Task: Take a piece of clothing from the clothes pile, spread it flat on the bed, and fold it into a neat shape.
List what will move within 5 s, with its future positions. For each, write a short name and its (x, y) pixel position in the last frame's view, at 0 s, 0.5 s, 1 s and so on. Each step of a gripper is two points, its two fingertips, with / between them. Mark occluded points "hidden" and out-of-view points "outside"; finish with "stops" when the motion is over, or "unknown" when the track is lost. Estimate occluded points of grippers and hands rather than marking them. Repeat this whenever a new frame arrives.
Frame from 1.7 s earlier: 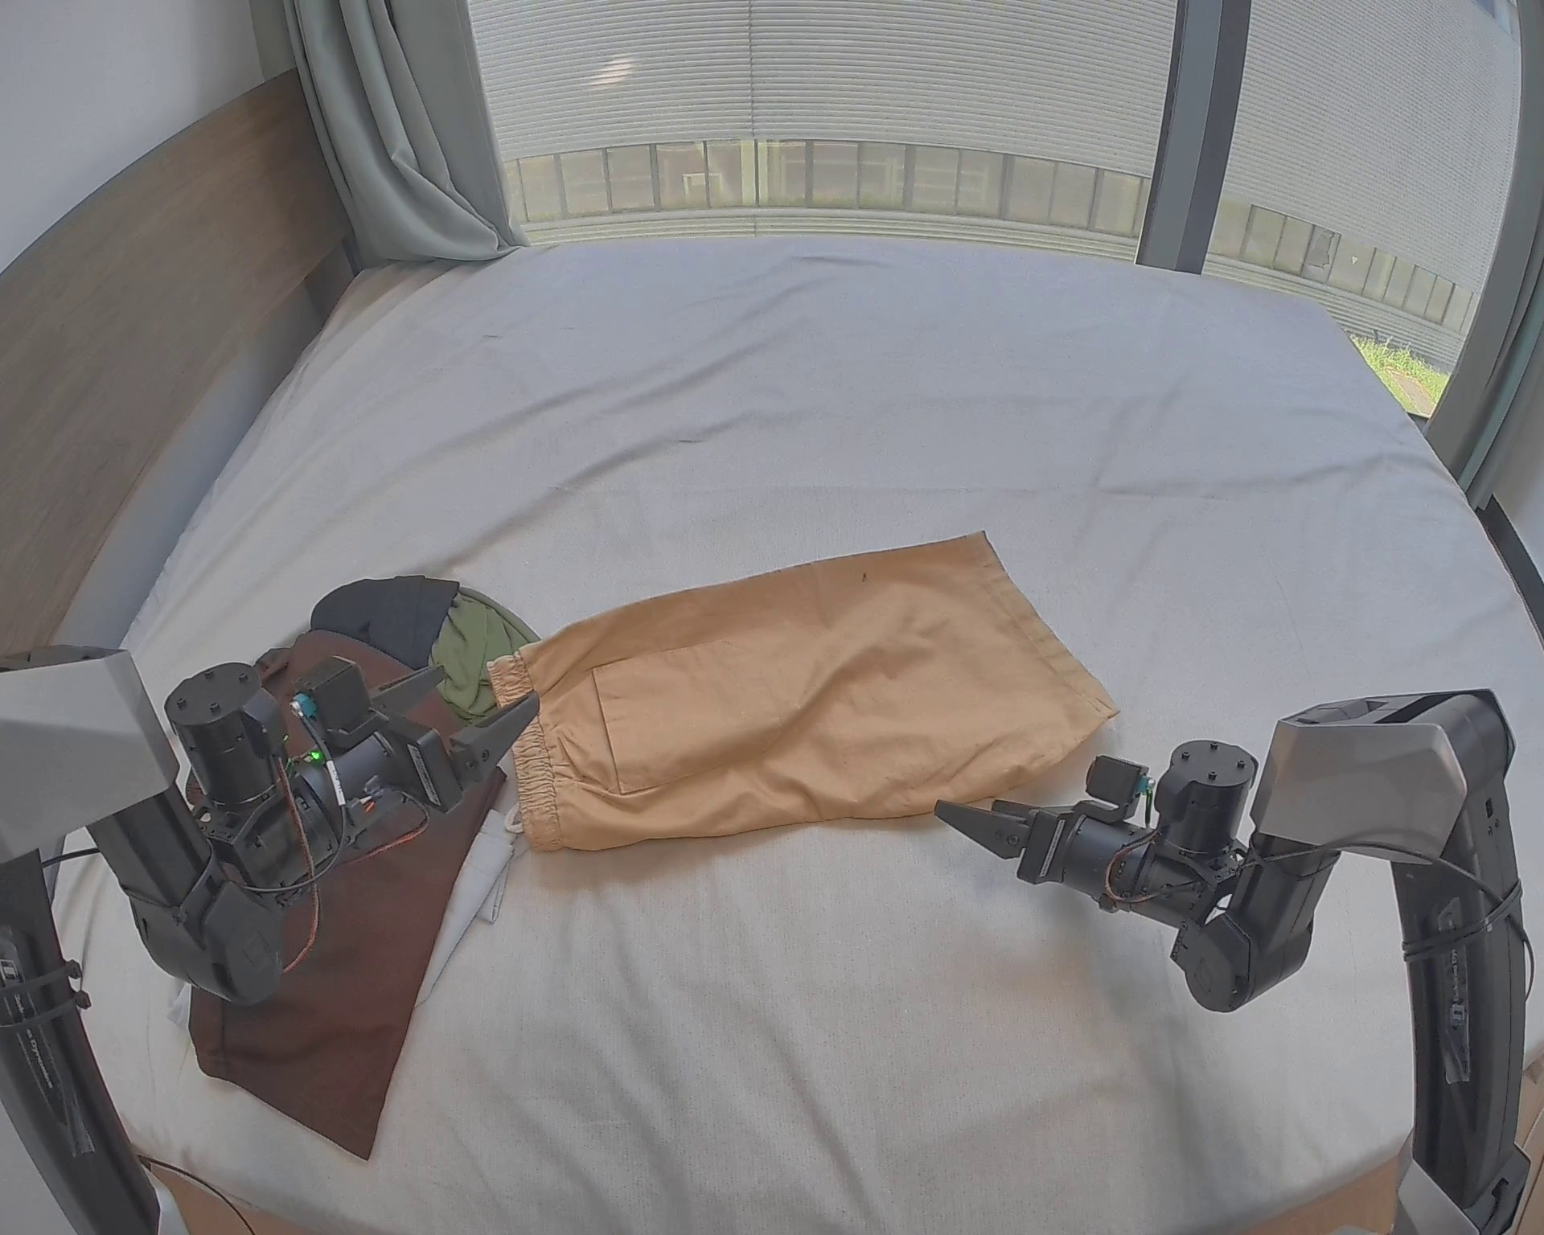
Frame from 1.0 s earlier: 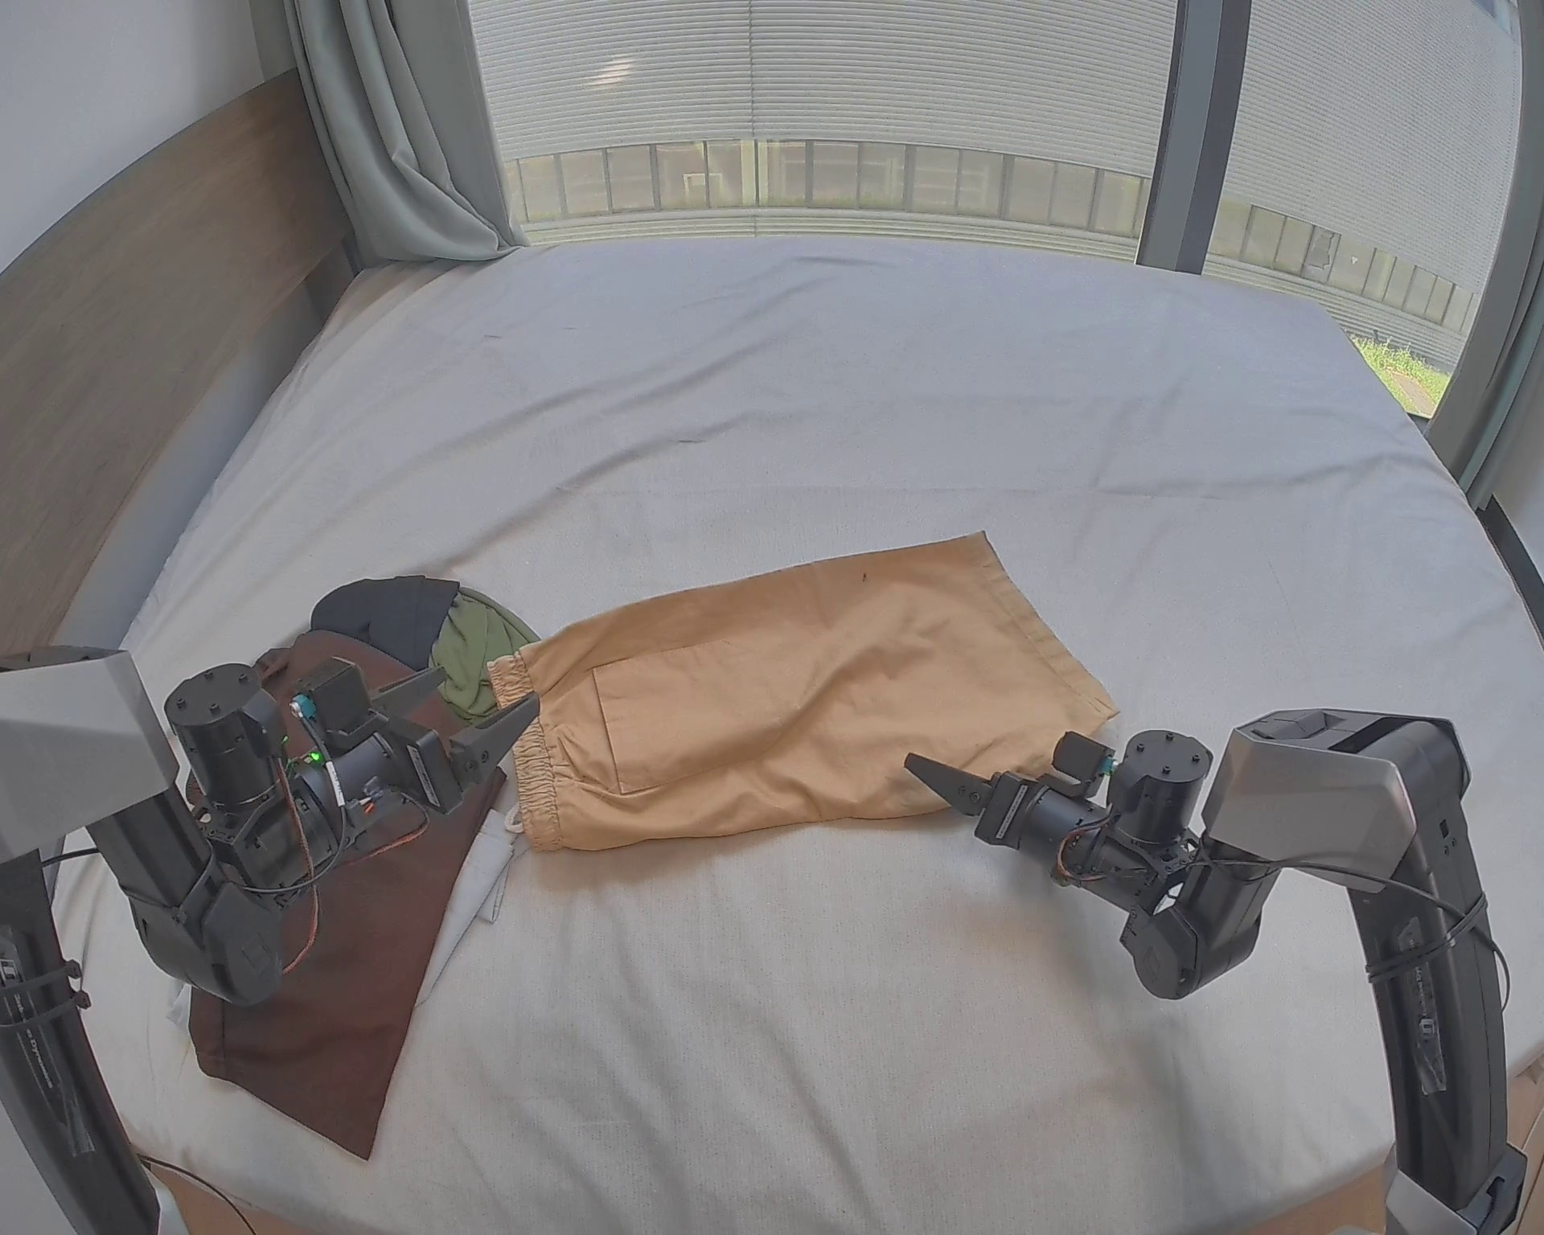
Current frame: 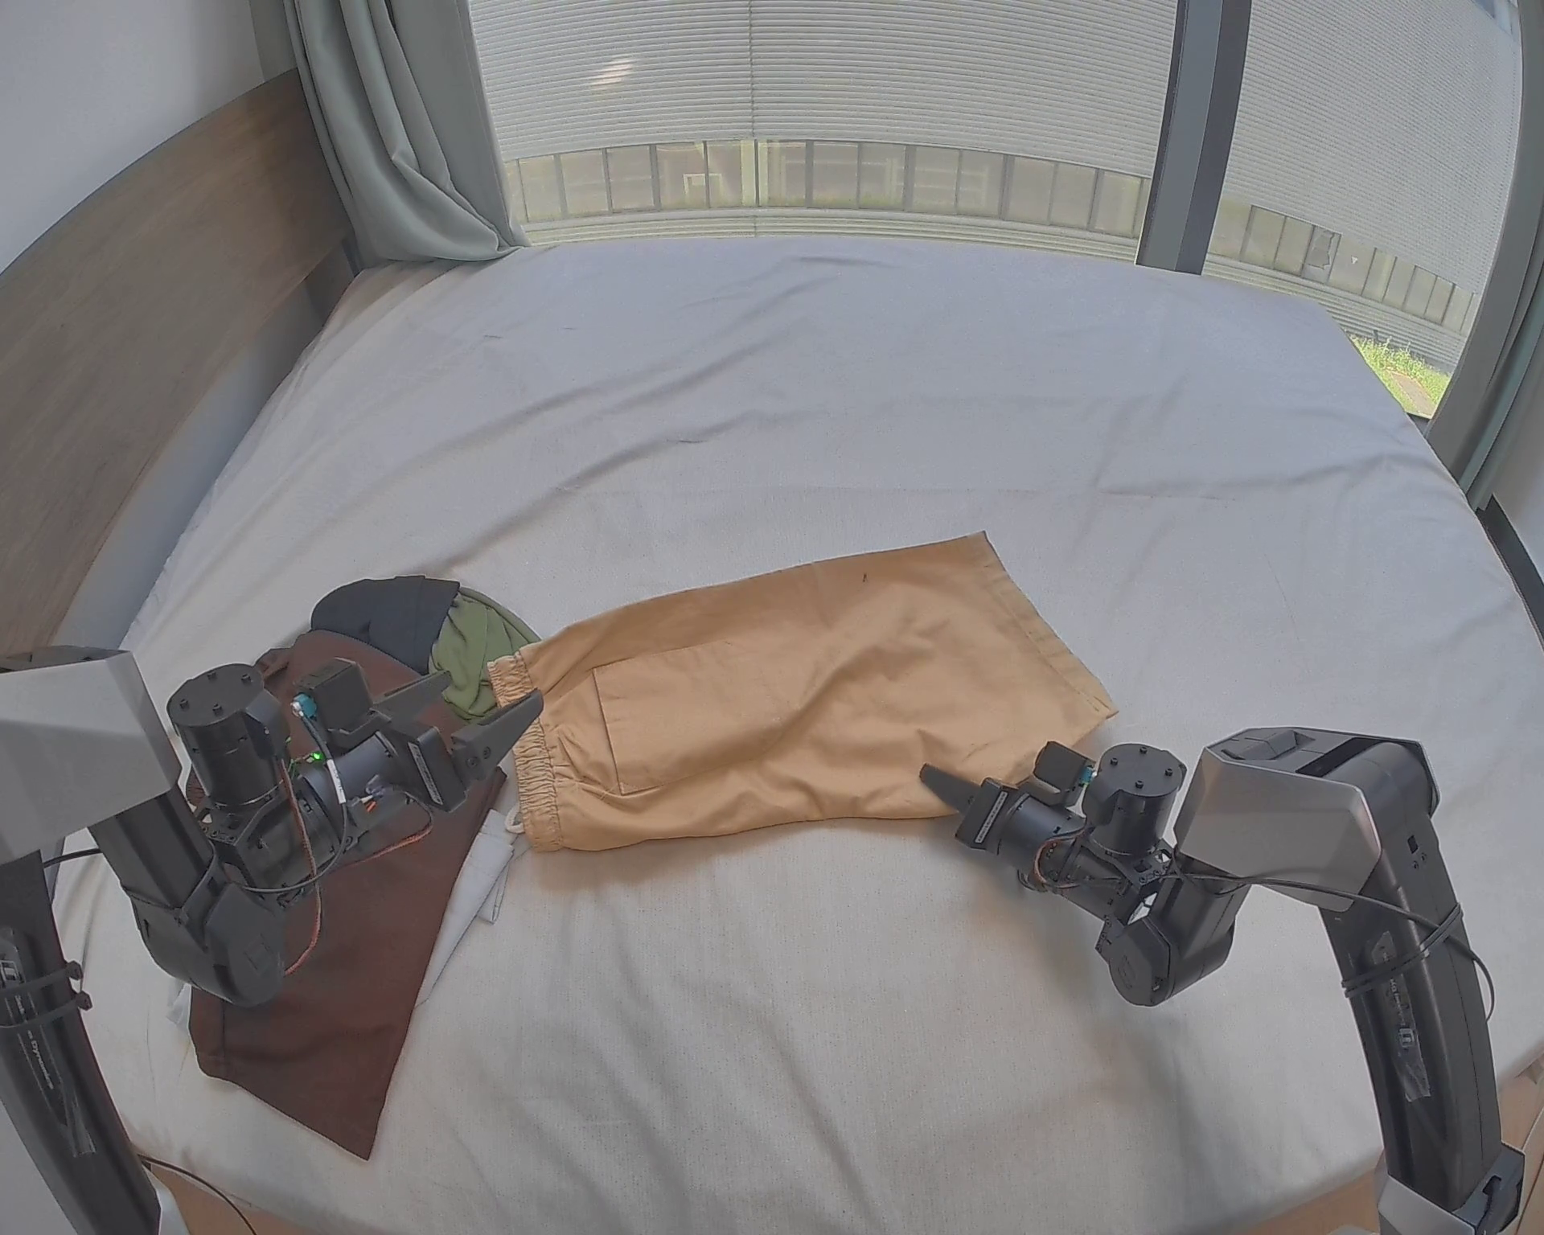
tan shorts: (808, 700) (822, 724) (842, 765) (862, 814) (872, 837) stops
robot's left gripper: (453, 681)/(539, 702) (459, 688)/(543, 704) (459, 690)/(544, 707) (464, 684)/(549, 700) (484, 690)/(563, 715) (480, 692)/(559, 716) (479, 687)/(559, 712) (479, 686)/(558, 711) (482, 693)/(562, 718) stops
robot's right gripper: (927, 769)/(930, 769) (945, 790)/(949, 791) (955, 859)/(958, 860) (1002, 923)/(1006, 923) (1005, 947)/(1010, 947) (994, 958)/(1020, 955) (974, 1038)/(1053, 1012) (976, 1063)/(1045, 1023) (1018, 951)/(1083, 932) (1041, 941)/(1106, 931) (1030, 931)/(1095, 918)

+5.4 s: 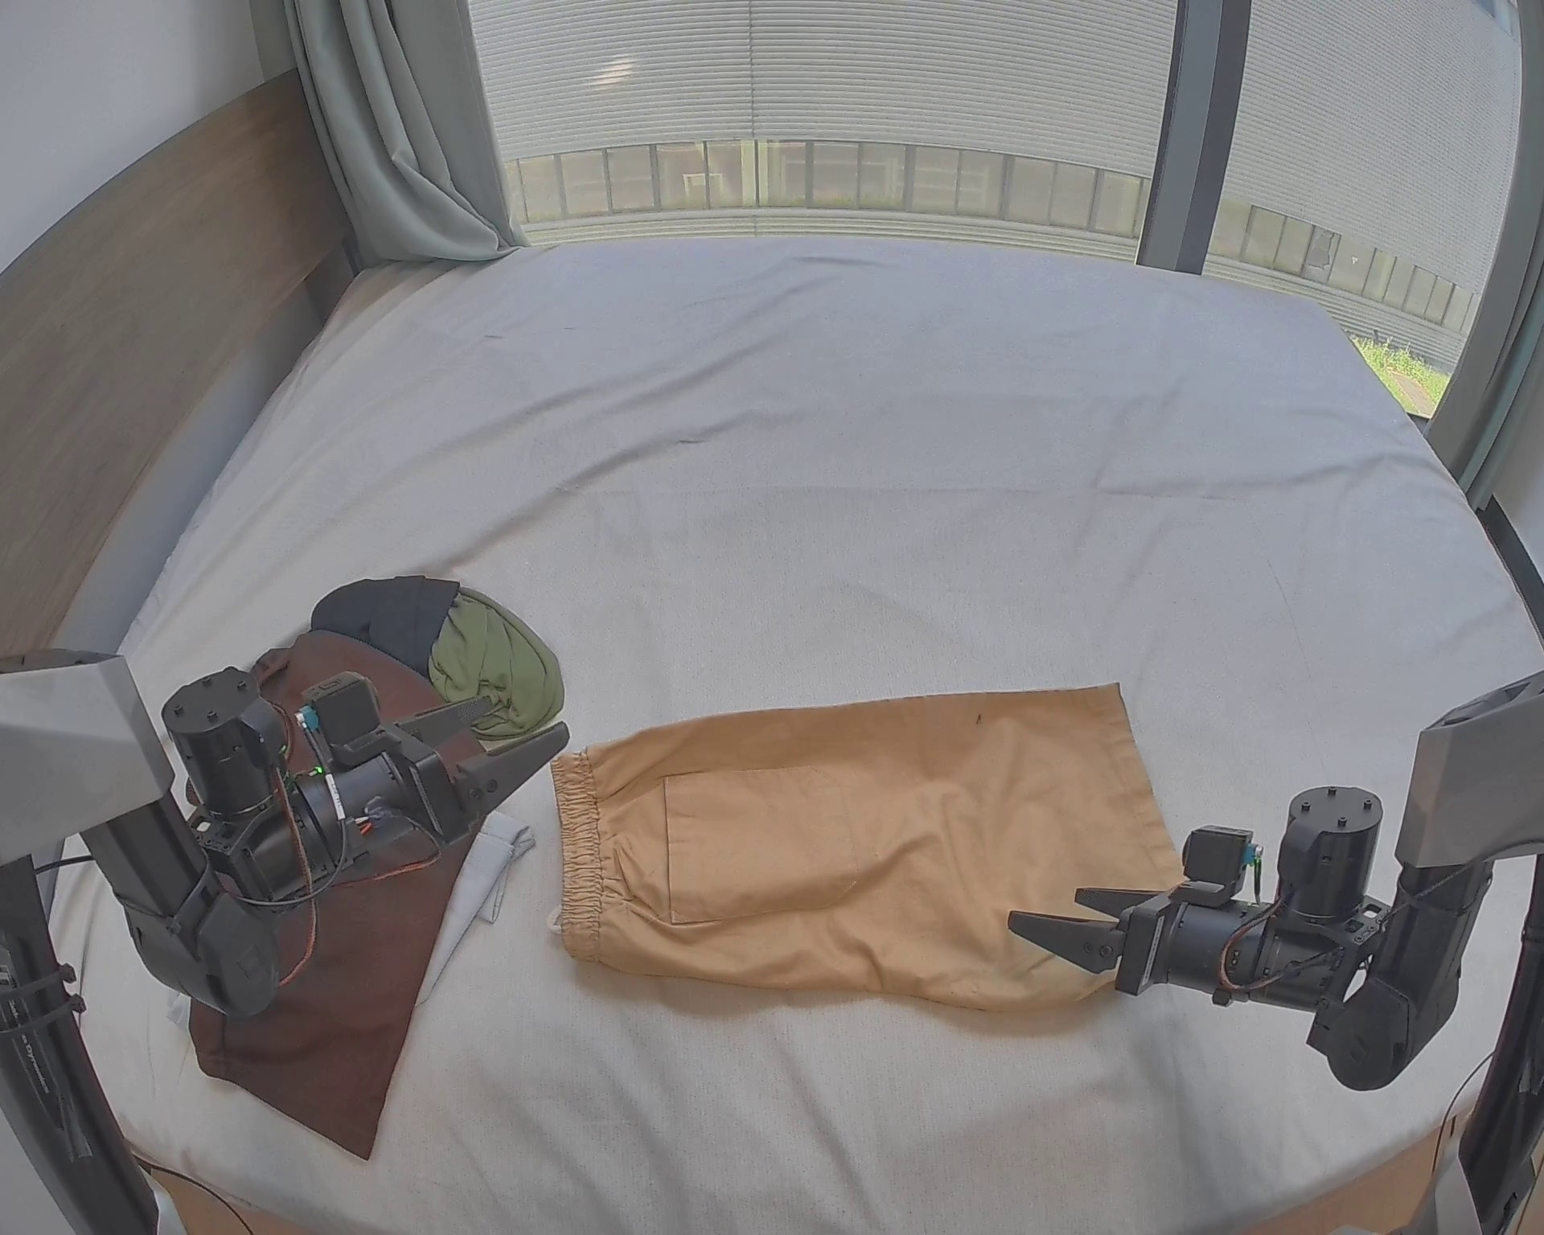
tan shorts: (878, 847) (878, 847) (878, 847) (878, 847) (878, 847) (878, 847) (878, 847) (878, 847) (876, 847) (854, 854) (835, 859)
robot's left gripper: (492, 706)/(564, 736) (505, 761)/(576, 788) (527, 821)/(597, 845) (550, 872)/(620, 895) (581, 922)/(649, 937) (613, 929)/(678, 912) (625, 882)/(692, 849) (641, 866)/(657, 858) (641, 865)/(653, 859) (622, 851)/(634, 846) (591, 848)/(602, 844)

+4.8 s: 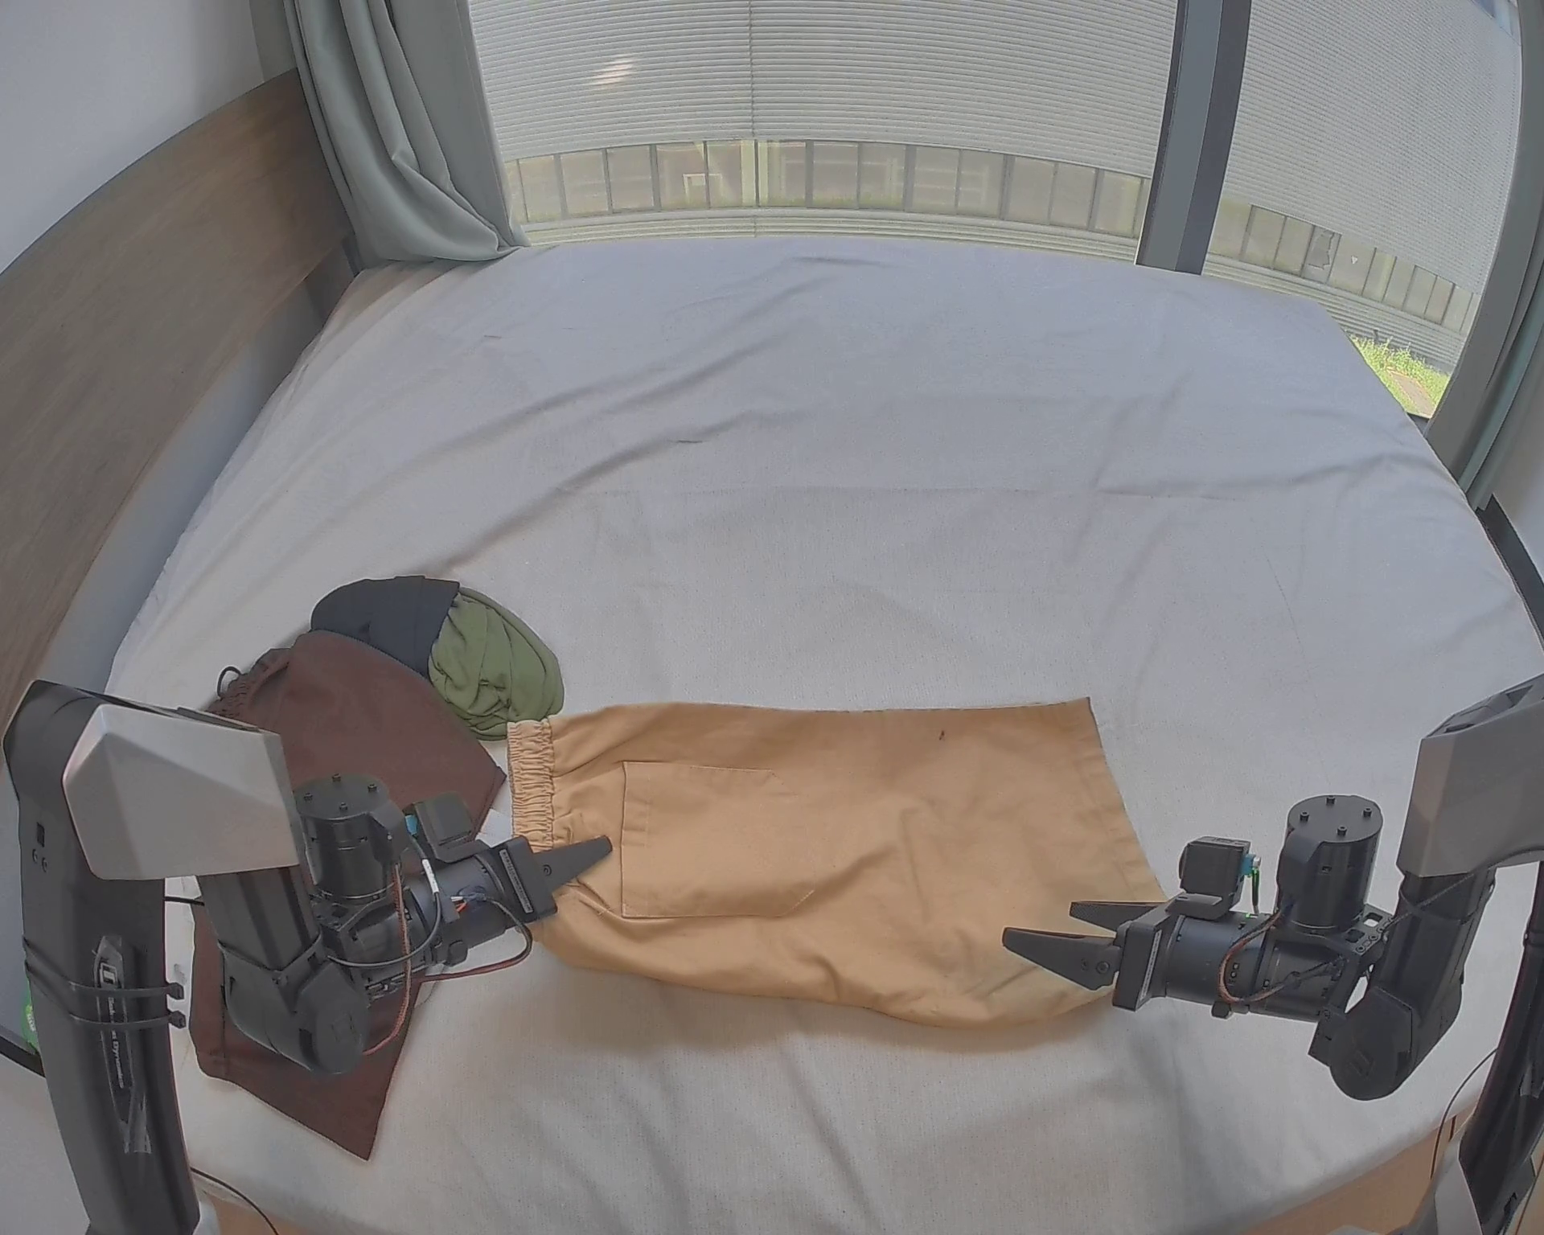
tan shorts: (837, 859) (813, 866) (783, 875) (770, 878) (776, 879) (791, 883) (798, 881) (805, 880) (826, 877) (852, 873) (879, 876)
robot's left gripper: (595, 851)/(607, 847) (578, 854)/(590, 850) (526, 858)/(538, 856) (501, 848)/(511, 846) (541, 844)/(552, 843) (592, 854)/(605, 855) (617, 847)/(629, 849) (628, 843)/(641, 845) (657, 822)/(670, 822) (743, 794)/(756, 793) (805, 811)/(819, 811)
robot's right gripper: (1008, 931)/(1073, 904) (1007, 934)/(1073, 907) (1007, 935)/(1073, 908) (1007, 935)/(1072, 907) (1007, 935)/(1073, 907) (1007, 935)/(1073, 907) (1007, 935)/(1073, 907) (1008, 932)/(1073, 904) (1009, 929)/(1075, 899) (1018, 906)/(1083, 875) (1020, 868)/(1087, 839)

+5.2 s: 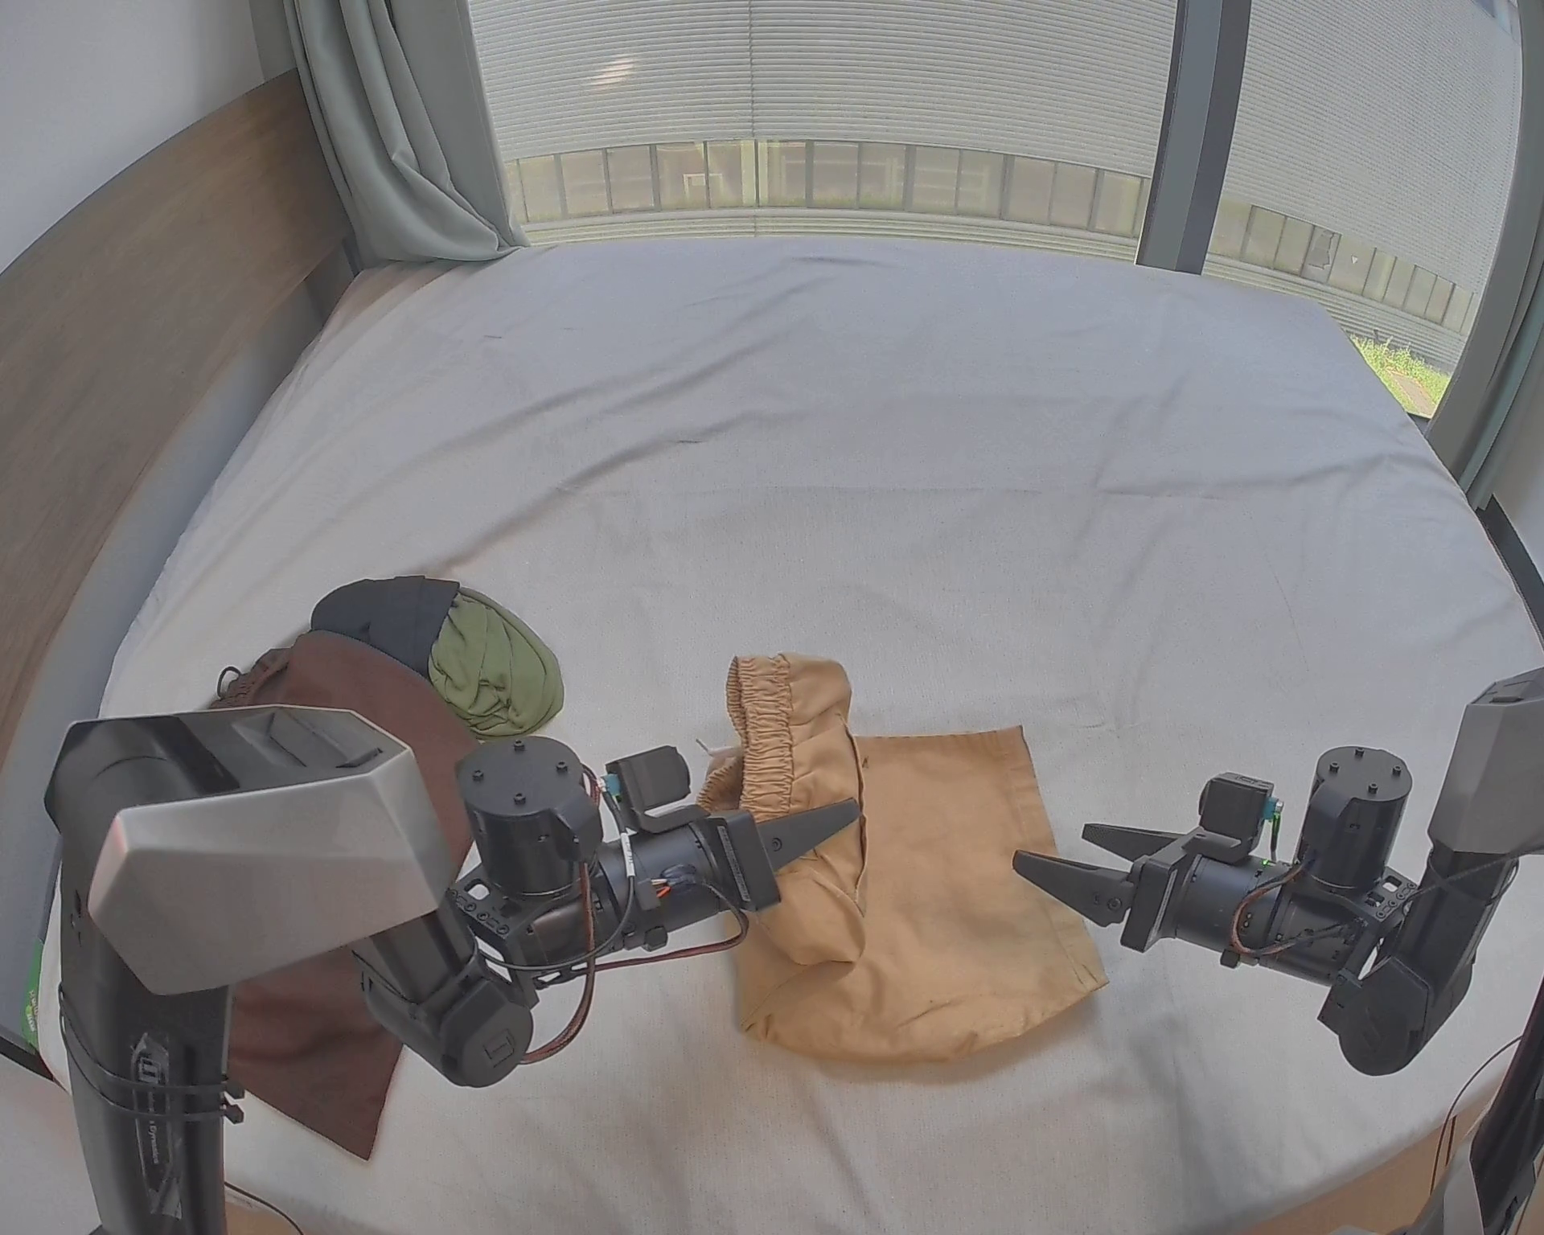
tan shorts: (893, 878) (912, 890) (914, 890) (914, 893) (917, 895) stops
robot's left gripper: (838, 811)/(852, 811) (915, 852)/(930, 851) (906, 856)/(952, 854) (912, 819)/(996, 817) (970, 846)/(1061, 853) (870, 803)/(958, 806) (707, 792)/(791, 800) (674, 781)/(761, 801) stops
robot's right gripper: (1019, 854)/(1087, 827) (1021, 830)/(1089, 805) (1023, 825)/(1090, 800) (1022, 828)/(1090, 803) (1023, 828)/(1091, 804) (1014, 845)/(1082, 820) (1016, 824)/(1087, 814) (999, 821)/(1069, 817) (1029, 816)/(1038, 816) (1070, 805)/(1074, 805) (1071, 814)/(1075, 813)

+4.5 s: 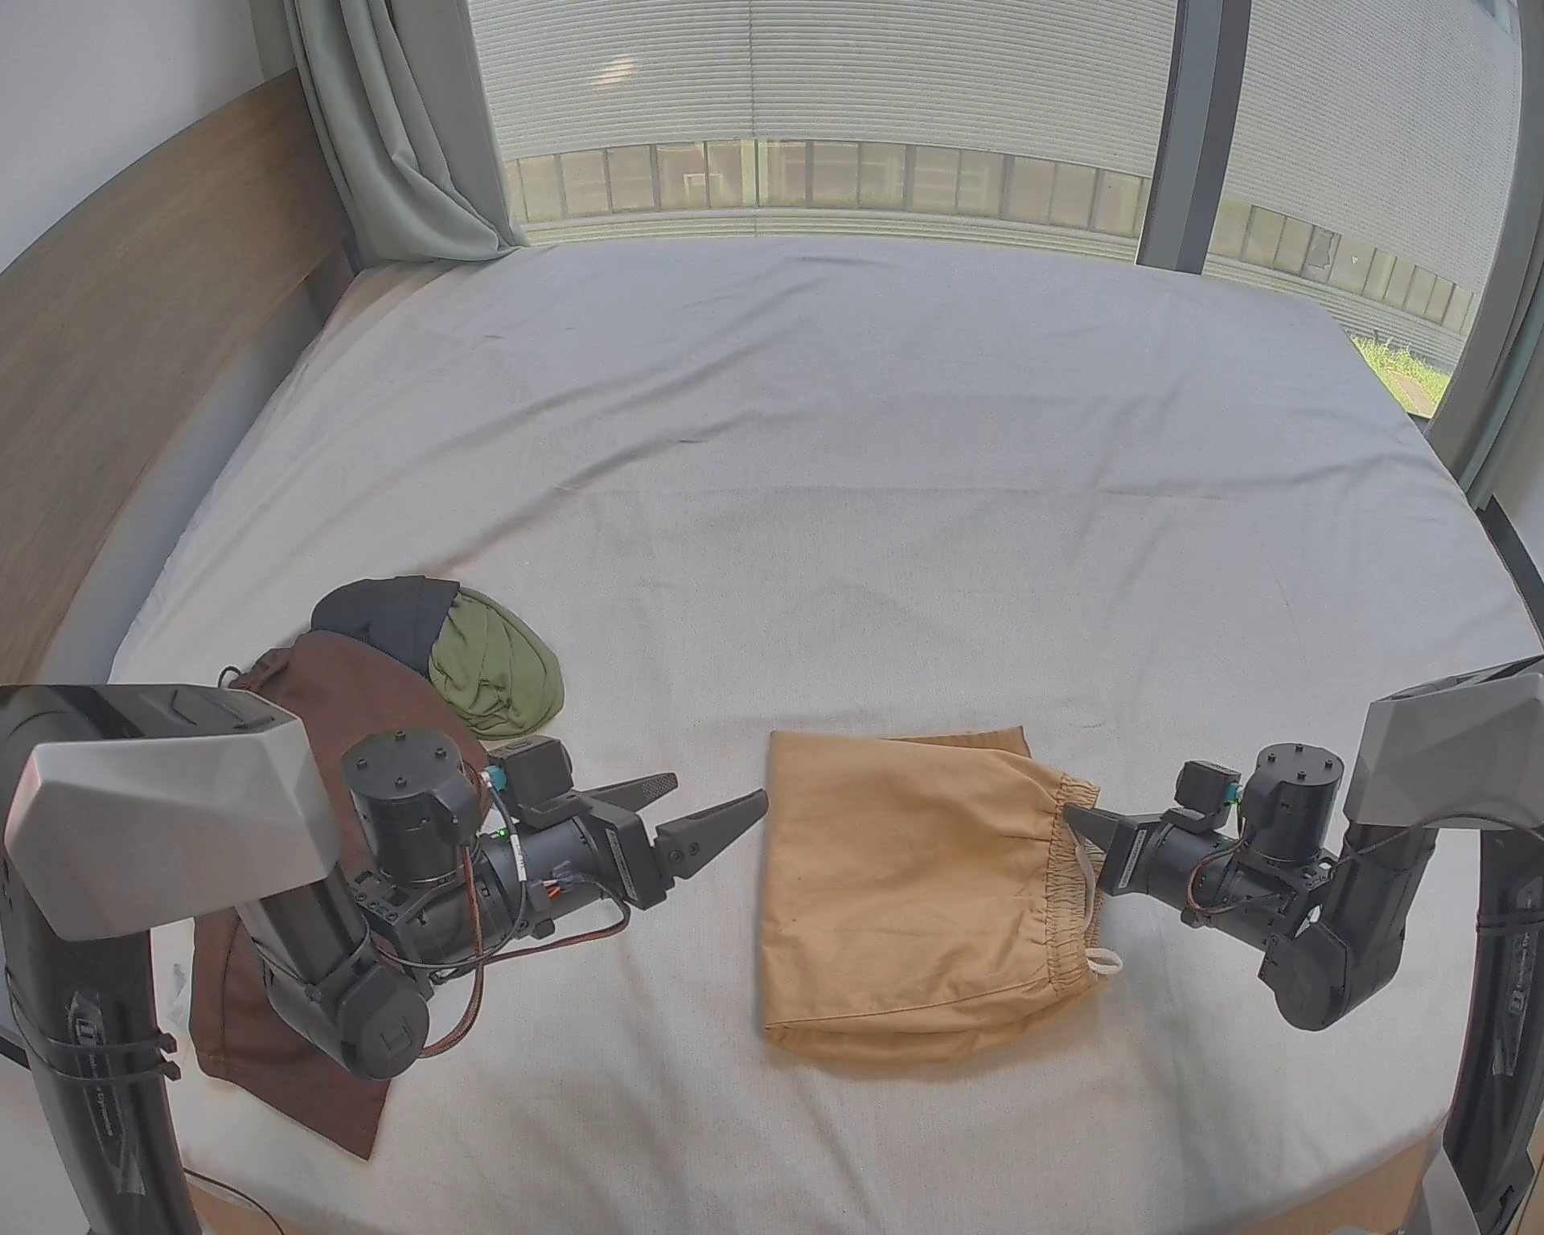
robot's right gripper: (1070, 805)/(1074, 805) (1071, 814)/(1075, 813) (1040, 835)/(1115, 826) (1005, 931)/(1073, 901) (982, 982)/(1054, 951) (982, 999)/(1055, 970) (1037, 975)/(1107, 949) (1033, 1004)/(1103, 984) (1010, 980)/(1078, 968) (1001, 970)/(1067, 960) (1025, 961)/(1039, 958)

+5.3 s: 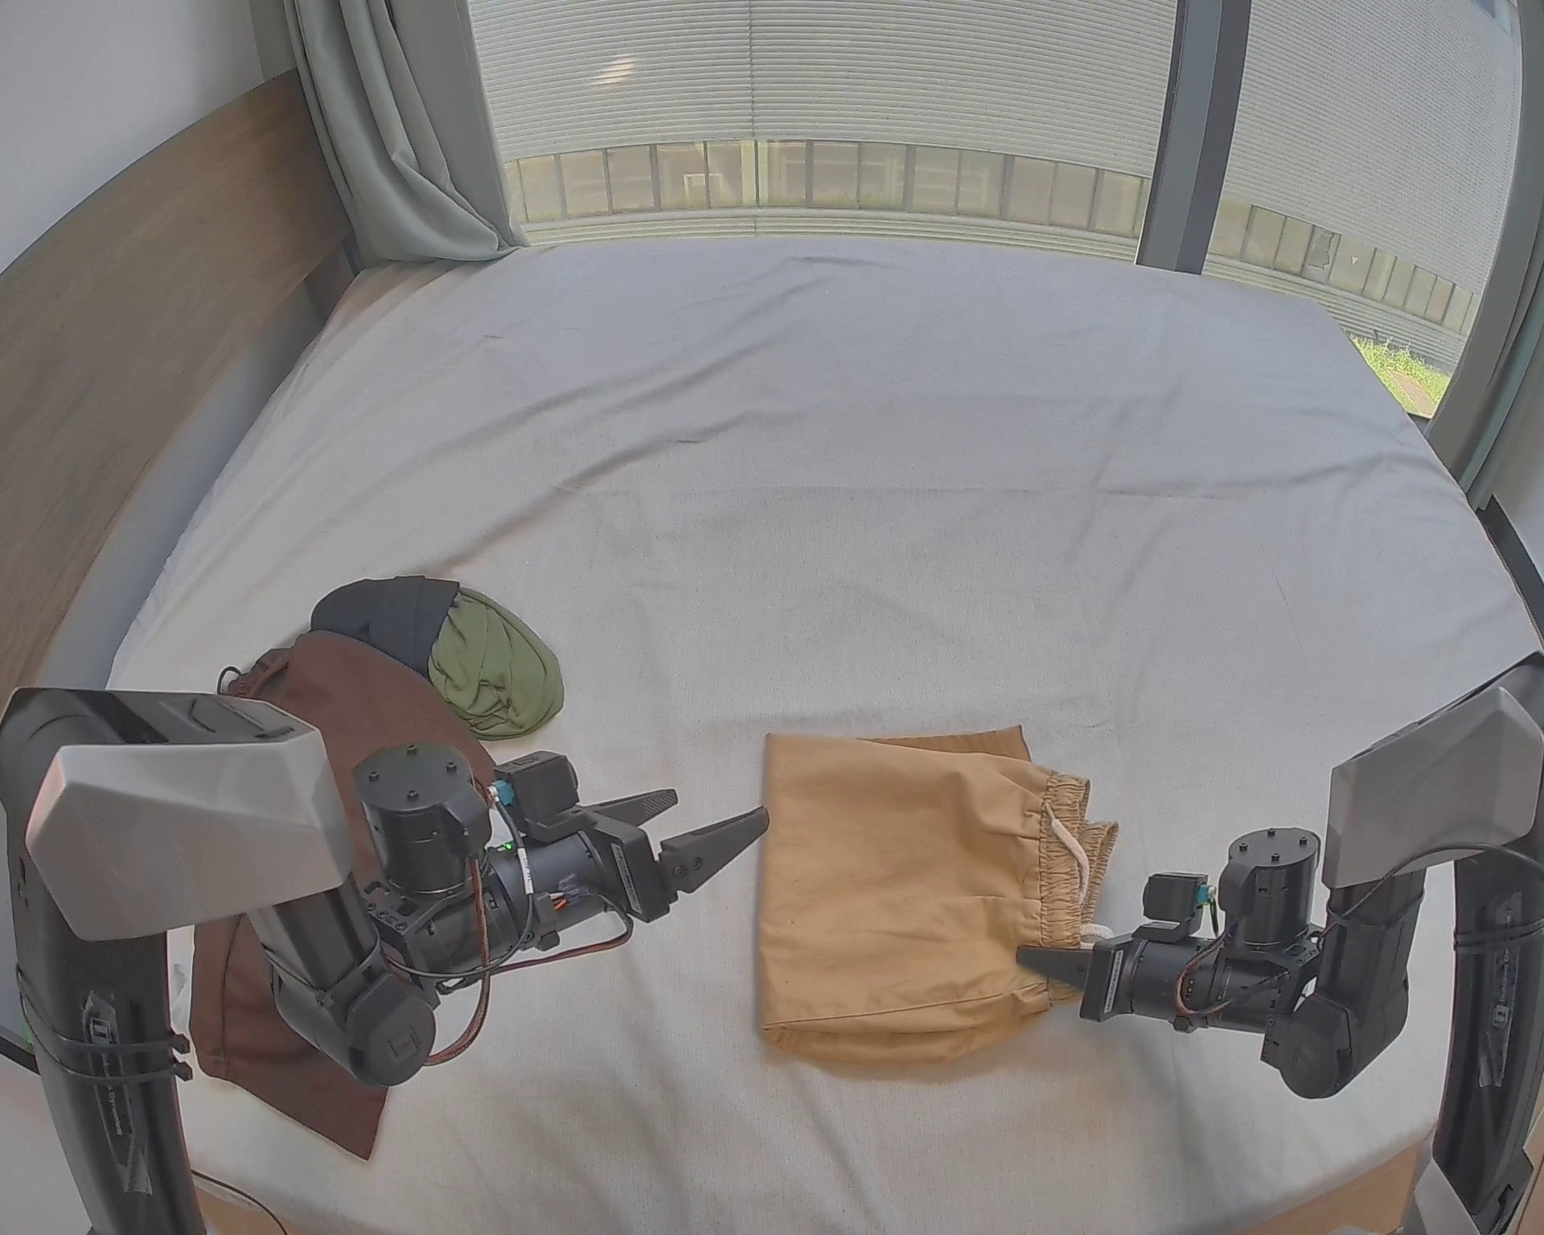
tan shorts: (924, 893) (922, 889) (920, 885) (918, 876) (917, 848) (901, 814) (877, 766) (859, 699) (843, 625) (826, 568) (819, 565)
robot's left gripper: (674, 798)/(762, 819) (672, 791)/(760, 818) (660, 770)/(749, 796) (648, 765)/(737, 791) (627, 772)/(714, 798) (621, 769)/(709, 797) (575, 740)/(661, 765) (562, 732)/(648, 755) stops
robot's right gripper: (1021, 948)/(1035, 945) (1012, 928)/(1027, 924) (1012, 907)/(1026, 904) (1006, 878)/(1019, 875) (1002, 830)/(1014, 829) (992, 770)/(1003, 769) (950, 708)/(958, 709) (939, 625)/(946, 628) (916, 552)/(922, 558) (889, 483)/(896, 492) (873, 500)/(880, 508)

